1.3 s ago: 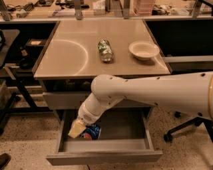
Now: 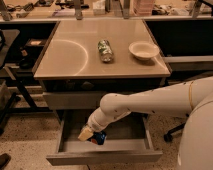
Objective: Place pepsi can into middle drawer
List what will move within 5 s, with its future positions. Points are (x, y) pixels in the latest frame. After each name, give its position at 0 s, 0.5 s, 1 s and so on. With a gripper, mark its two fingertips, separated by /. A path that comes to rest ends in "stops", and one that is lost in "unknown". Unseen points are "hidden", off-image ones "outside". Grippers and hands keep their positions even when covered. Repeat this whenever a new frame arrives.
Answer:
blue pepsi can: (94, 136) (97, 136) (100, 139) (103, 141) (103, 140) (104, 139) (105, 140) stops
robot gripper with yellow fingers: (81, 139)/(88, 132) (83, 138)/(90, 132) (87, 141)/(94, 134) (91, 143)/(98, 137) (91, 141)/(98, 135) (92, 140)/(99, 134) (93, 140)/(100, 135) stops

